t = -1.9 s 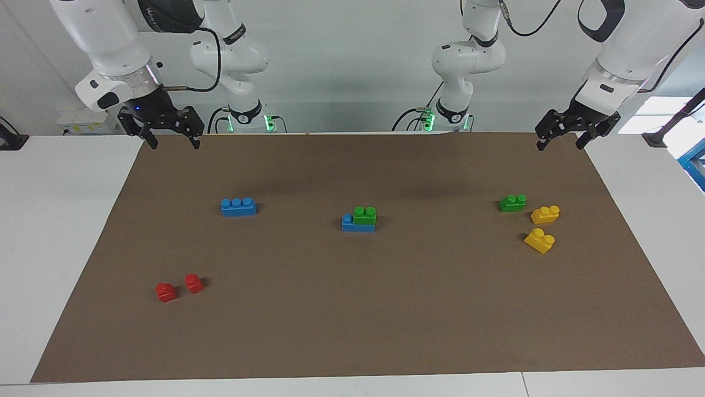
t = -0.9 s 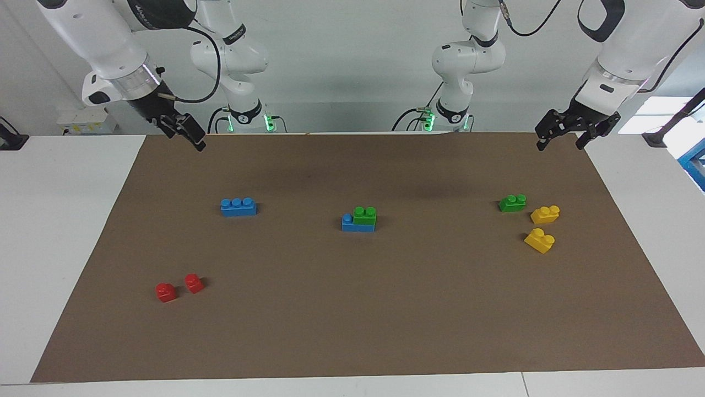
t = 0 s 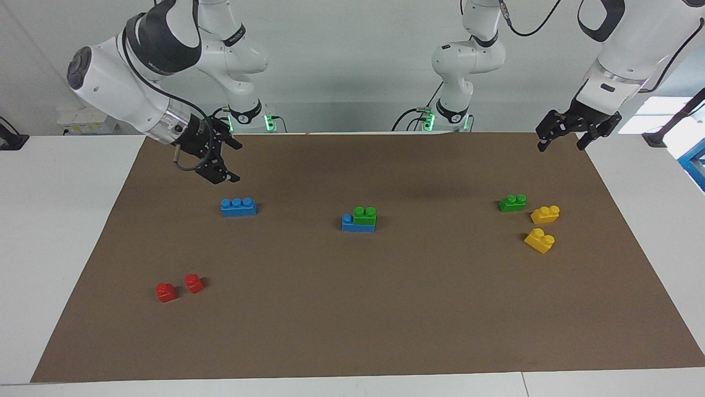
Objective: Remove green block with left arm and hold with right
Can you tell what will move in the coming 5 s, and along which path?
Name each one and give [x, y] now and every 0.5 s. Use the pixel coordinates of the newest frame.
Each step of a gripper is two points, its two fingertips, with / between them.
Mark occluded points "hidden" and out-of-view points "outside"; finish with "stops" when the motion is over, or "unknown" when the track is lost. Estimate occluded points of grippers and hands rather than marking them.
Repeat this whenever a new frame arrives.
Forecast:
robot's left gripper: [544, 148]/[580, 147] [541, 149]/[578, 147] [537, 149]/[573, 148] [536, 150]/[572, 149] [531, 152]/[566, 148] [506, 155]/[538, 146] [478, 167]/[497, 148] [444, 172]/[456, 151] [411, 177]/[416, 155] [387, 194]/[387, 171] [377, 202]/[373, 179]
robot's right gripper: [241, 150]/[239, 180] [265, 166]/[263, 195] [279, 176]/[278, 205] [295, 187]/[294, 215] [301, 192]/[300, 220] [308, 196]/[307, 223] [319, 201]/[319, 228] [328, 204]/[327, 230] [336, 207]/[335, 233] [344, 209]/[343, 234] [347, 210]/[345, 235]

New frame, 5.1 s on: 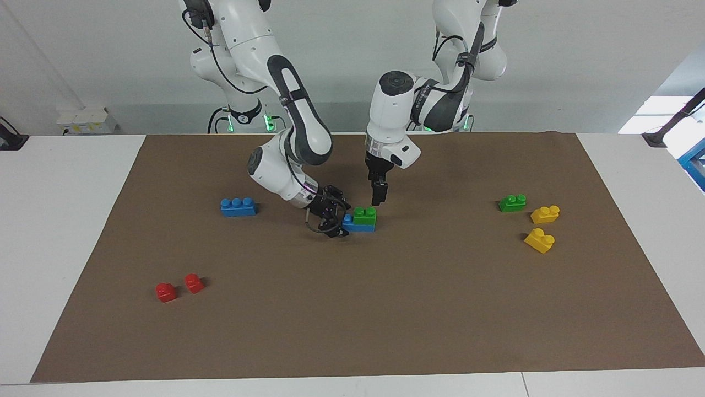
green block: [365, 215] [365, 215] [365, 215] [365, 213] [366, 212] [365, 213] [366, 212] [379, 207] [407, 203] [441, 210] [467, 212]
blue block: [358, 224] [358, 224] [358, 224] [359, 222] [359, 222] [359, 222] [360, 222] [359, 223] [359, 223] [351, 225] [292, 231]
robot's left gripper: [376, 204]/[372, 181] [374, 216]/[368, 193] [372, 224]/[367, 201] [370, 224]/[365, 201] [370, 225]/[365, 202] [369, 222]/[367, 209] [369, 220]/[367, 212] [382, 215]/[380, 206] [411, 209]/[409, 200] [447, 219]/[447, 209] [470, 221]/[473, 212]
robot's right gripper: [349, 210]/[347, 234] [351, 210]/[350, 234] [351, 213]/[349, 233] [352, 219]/[352, 228] [352, 219]/[352, 228] [352, 220]/[352, 228] [352, 220]/[352, 229] [352, 222]/[352, 231] [352, 222]/[352, 231] [348, 225]/[348, 234] [287, 235]/[287, 245]

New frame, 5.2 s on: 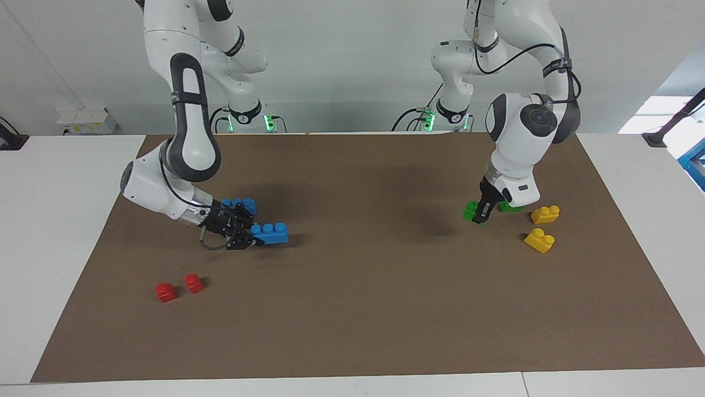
green block: [476, 213] [488, 217] [495, 222] [494, 227] stops
blue block: [270, 234] [240, 233] [236, 235] [236, 239] stops
robot's left gripper: [477, 221]/[480, 213] [489, 226]/[493, 218] [496, 230]/[500, 223] [493, 234]/[497, 227] [499, 237]/[503, 229] [499, 237]/[503, 230] [499, 242]/[508, 223] [517, 229]/[530, 208] [545, 191]/[571, 179] [549, 151]/[584, 147] [543, 140]/[579, 138]
robot's right gripper: [264, 234]/[264, 244] [234, 233]/[233, 242] [231, 235]/[230, 244] [231, 239]/[230, 249] [233, 240]/[232, 250] [226, 232]/[223, 257] [205, 220]/[202, 244] [176, 208]/[186, 225] [165, 170]/[191, 178] [168, 162]/[204, 164] [158, 148]/[198, 146]

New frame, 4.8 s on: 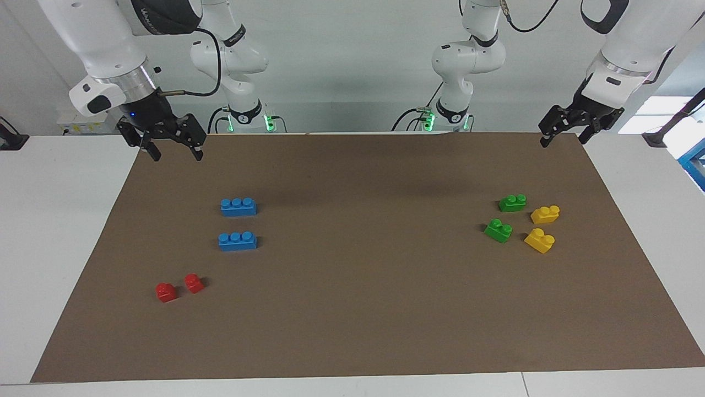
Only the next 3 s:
robot's right gripper: [159, 157]/[198, 157] [154, 140]/[194, 139] [153, 133]/[194, 132] [145, 133]/[187, 134] stops

